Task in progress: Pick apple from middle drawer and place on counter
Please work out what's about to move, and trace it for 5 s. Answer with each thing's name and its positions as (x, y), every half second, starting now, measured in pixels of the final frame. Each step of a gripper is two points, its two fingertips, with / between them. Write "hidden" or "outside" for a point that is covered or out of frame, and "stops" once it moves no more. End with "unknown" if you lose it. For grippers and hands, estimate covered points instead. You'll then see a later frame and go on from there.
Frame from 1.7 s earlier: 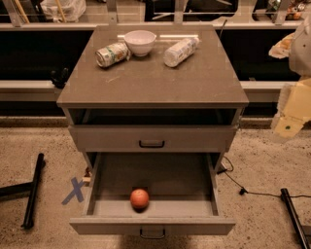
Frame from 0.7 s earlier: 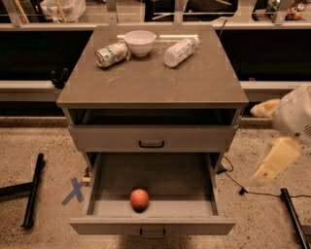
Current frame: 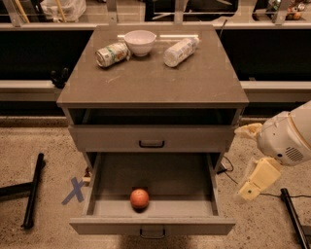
robot gripper: (235, 132)/(236, 199) (224, 142)/(226, 209) (208, 157)/(211, 220) (196, 170)/(198, 228) (194, 172)/(196, 230) (186, 173)/(185, 227) (180, 172)/(174, 222) (173, 170)/(165, 216) (164, 168)/(154, 212) (159, 167)/(148, 210) (154, 167)/(139, 210)

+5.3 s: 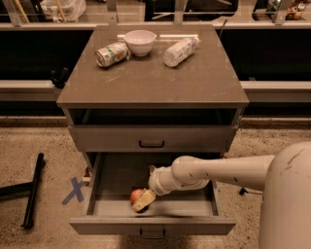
red apple: (139, 199) (139, 199) (139, 199) (139, 199) (139, 199) (139, 199) (139, 199) (140, 198) (140, 194) stops
robot gripper: (150, 166)/(134, 210) (151, 169)/(135, 211) (152, 173)/(137, 213) (152, 174)/(137, 214) (150, 172)/(136, 213) (147, 171)/(134, 213) (145, 172)/(131, 213) (146, 177)/(133, 213) (145, 180)/(135, 207) (145, 183)/(136, 204) (145, 183)/(136, 204)

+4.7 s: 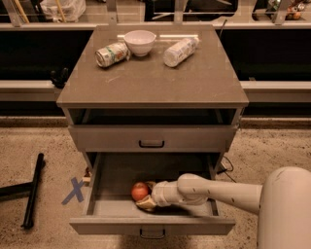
red apple: (140, 192) (140, 192) (148, 185) (157, 176) (162, 170) (171, 165) (181, 160) (185, 158) (189, 154) (194, 149) (196, 144)
robot gripper: (145, 183)/(136, 204) (145, 183)/(136, 204) (153, 176)/(143, 197) (162, 167)/(151, 188) (168, 160)/(156, 182) (177, 155)/(164, 177) (188, 150)/(173, 172) (191, 147)/(177, 170) (195, 143)/(180, 166) (200, 136)/(185, 162) (201, 131)/(186, 158)

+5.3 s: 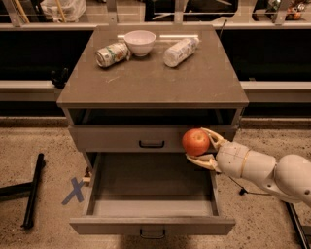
red apple: (196, 142) (196, 128) (196, 112) (191, 97) (186, 85) (181, 78) (176, 79) (175, 77) (174, 76) (173, 77) (172, 78)
robot gripper: (201, 128)/(186, 155) (202, 114)/(186, 142) (202, 98)/(186, 127) (197, 82)/(181, 112) (193, 72)/(177, 101) (189, 68)/(173, 94) (184, 70)/(168, 93) (184, 69)/(166, 90) (183, 69)/(165, 89) (186, 69)/(167, 98) (189, 68)/(169, 107)

